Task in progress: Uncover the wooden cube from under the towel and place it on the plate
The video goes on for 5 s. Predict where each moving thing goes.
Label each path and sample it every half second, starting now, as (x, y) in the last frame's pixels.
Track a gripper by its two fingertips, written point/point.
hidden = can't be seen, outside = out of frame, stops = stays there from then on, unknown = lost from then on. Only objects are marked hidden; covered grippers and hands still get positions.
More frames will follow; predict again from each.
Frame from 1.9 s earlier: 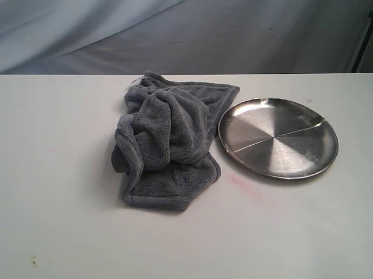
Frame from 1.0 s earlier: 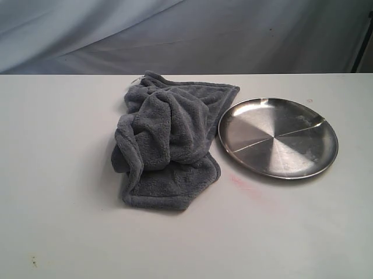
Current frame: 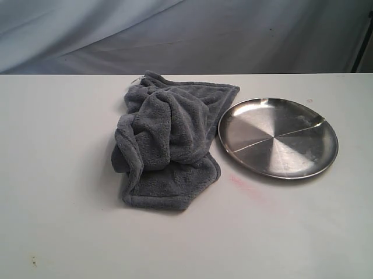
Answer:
robot's right gripper: outside outside outside outside (342, 193)/(342, 193) (239, 221)/(239, 221) (142, 177)/(142, 177) (215, 123)/(215, 123) (213, 111)/(213, 111) (173, 91)/(173, 91) (140, 138)/(140, 138)

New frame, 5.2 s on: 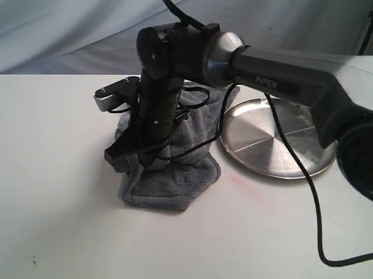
robot's right gripper: (143, 162)/(143, 162) (215, 121)/(215, 121) (193, 93)/(193, 93) (173, 92)/(173, 92) (143, 99)/(143, 99) (139, 142)/(139, 142) (197, 144)/(197, 144) (207, 99)/(207, 99) (175, 92)/(175, 92) (134, 106)/(134, 106) (148, 158)/(148, 158)

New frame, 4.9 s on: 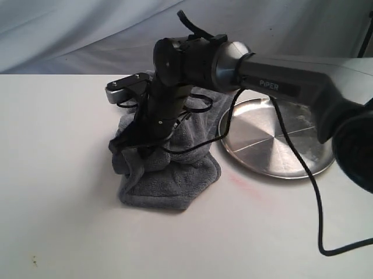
robot's right gripper: (142, 154)/(142, 154) (196, 144)/(196, 144) (196, 90)/(196, 90) (165, 85)/(165, 85) (142, 109)/(142, 109) (157, 154)/(157, 154) (218, 125)/(218, 125) (202, 92)/(202, 92) (174, 90)/(174, 90) (154, 89)/(154, 89) (133, 137)/(133, 137)

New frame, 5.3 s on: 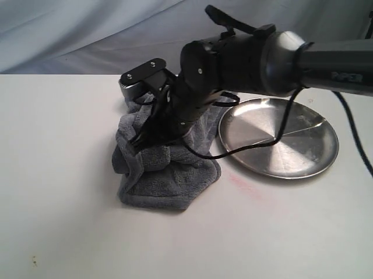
gray towel: (170, 141) (170, 141) (170, 141) (170, 141) (171, 135) (176, 103) (175, 83) (147, 109) (168, 151) (181, 185) (168, 184)
robot's right gripper: (155, 141)/(155, 141) (195, 86)/(195, 86) (150, 98)/(166, 91) (146, 115)/(173, 101) (161, 116)/(164, 114) (162, 26)/(166, 24) outside (133, 12)/(138, 10) (164, 120)/(167, 118) (154, 168)/(164, 163) (111, 167)/(131, 157)

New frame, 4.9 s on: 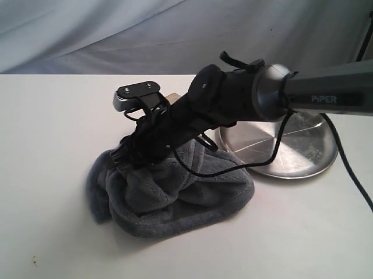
wooden cube: (174, 117) (174, 117) (174, 117) (174, 117) (174, 117) (174, 117) (174, 117) (174, 117) (173, 117) (217, 109) (260, 101)
robot's right gripper: (116, 164)/(132, 157) (101, 130)/(130, 112) (159, 86)/(186, 72) (164, 117)/(186, 100) (163, 98)/(189, 87) (152, 99)/(186, 80) (155, 119)/(186, 100) (158, 128)/(185, 109) (160, 126)/(185, 109) (168, 94)/(198, 79) (238, 101)/(274, 91)

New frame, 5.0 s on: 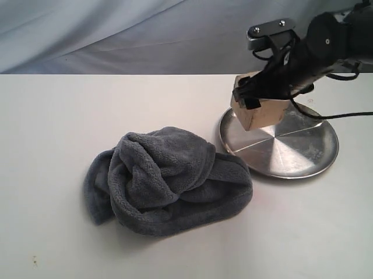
wooden cube: (260, 101) (258, 135) (265, 132) stops
robot's right gripper: (238, 101)/(274, 91) (241, 134)/(274, 124) (247, 132)/(283, 123) (245, 93)/(292, 82) (293, 46)/(342, 40) outside outside outside outside outside outside

